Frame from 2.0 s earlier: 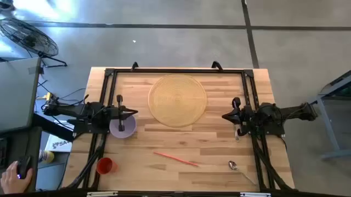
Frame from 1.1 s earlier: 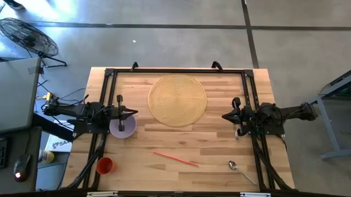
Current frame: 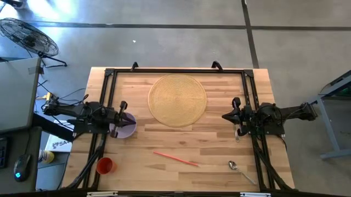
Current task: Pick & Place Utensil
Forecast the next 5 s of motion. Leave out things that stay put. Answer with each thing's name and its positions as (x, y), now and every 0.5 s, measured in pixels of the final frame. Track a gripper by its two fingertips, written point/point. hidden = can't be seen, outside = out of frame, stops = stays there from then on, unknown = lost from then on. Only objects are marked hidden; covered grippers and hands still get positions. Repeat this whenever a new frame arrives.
robot's left gripper: (135, 123)/(135, 123) (136, 121)/(136, 121) (142, 122)/(140, 128) (145, 127)/(142, 134) (138, 144)/(136, 152) (131, 142)/(131, 150) (131, 136)/(131, 144) (129, 131)/(131, 141) (129, 127)/(133, 136) (129, 129)/(131, 136) (130, 135)/(131, 137)

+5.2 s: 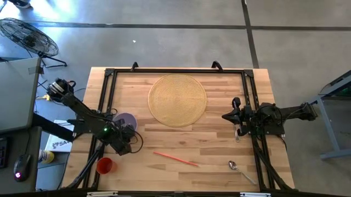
purple bowl: (124, 125) (129, 124) (138, 118) (154, 106) (171, 94) (175, 93) stops
robot's left gripper: (131, 136)/(131, 137) (132, 137)/(132, 137) (140, 132)/(140, 132) (158, 115)/(158, 115) (174, 104)/(174, 104) (174, 103)/(174, 103) (175, 104)/(175, 104) (175, 104)/(175, 106) (175, 99)/(174, 106) (168, 109)/(168, 114) (159, 131)/(157, 137)

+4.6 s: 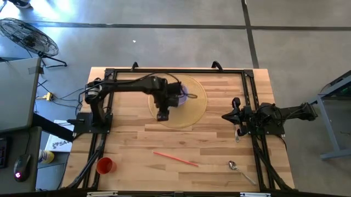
red plastic cup: (106, 166) (106, 166) (106, 166) (106, 166) (107, 166) (109, 166) (110, 165) (113, 164) (124, 160) (135, 155) (137, 153)
robot's left gripper: (166, 112)/(166, 117) (155, 136)/(153, 141) (136, 144)/(134, 150) (110, 162)/(110, 167) (104, 162)/(106, 168) (106, 162)/(107, 167) (111, 159)/(112, 165) (118, 156)/(118, 162) (130, 154)/(130, 160) (143, 149)/(143, 154) (133, 151)/(133, 157)

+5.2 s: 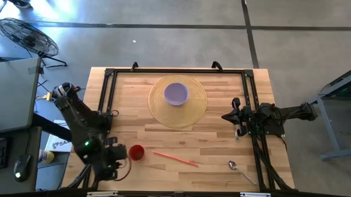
red plastic cup: (137, 153) (137, 153) (137, 153) (137, 153) (137, 153) (140, 149) (152, 136) (170, 124) (177, 118) stops
robot's left gripper: (122, 158)/(122, 164) (120, 150)/(121, 158) (127, 147)/(130, 161) (136, 149)/(137, 163) (140, 147)/(142, 161) (141, 145)/(144, 156) (153, 131)/(157, 140) (172, 118)/(174, 128) (179, 114)/(183, 123) (177, 112)/(182, 120) (176, 112)/(183, 123)

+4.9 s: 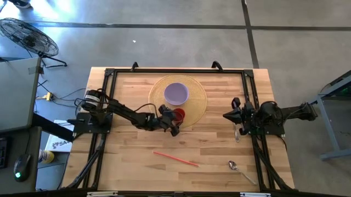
red plastic cup: (178, 116) (178, 118) (179, 120) (179, 121) (179, 121) (179, 121) (177, 121) (175, 121) (174, 122) (176, 117) (187, 93)
robot's left gripper: (177, 112)/(182, 122) (178, 117)/(181, 129) (172, 116)/(175, 129) (163, 117)/(166, 130) (157, 119)/(160, 132) (155, 119)/(159, 132) (155, 119)/(159, 132) (155, 119)/(159, 132) (155, 119)/(159, 132) (153, 119)/(157, 132) (150, 118)/(155, 130)
robot's right gripper: (223, 116)/(223, 116) (223, 116)/(223, 115) (222, 115)/(222, 115) (210, 120)/(210, 119) (194, 126)/(194, 118) (185, 128)/(185, 116) (178, 130)/(178, 118) (174, 130)/(174, 117) (170, 131)/(169, 118) (170, 128)/(169, 116) (182, 92)/(187, 82)

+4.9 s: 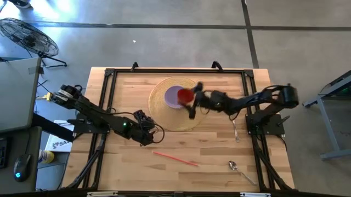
red plastic cup: (185, 97) (194, 80) (195, 79) (195, 80) stops
robot's right gripper: (178, 101)/(182, 90) (189, 80)/(194, 73) (188, 83)/(194, 76) (189, 84)/(195, 77) (189, 86)/(194, 78) (189, 87)/(195, 79) (194, 91)/(200, 83) (200, 101)/(206, 93) (190, 130)/(194, 119) (174, 151)/(175, 139) (164, 158)/(164, 148)

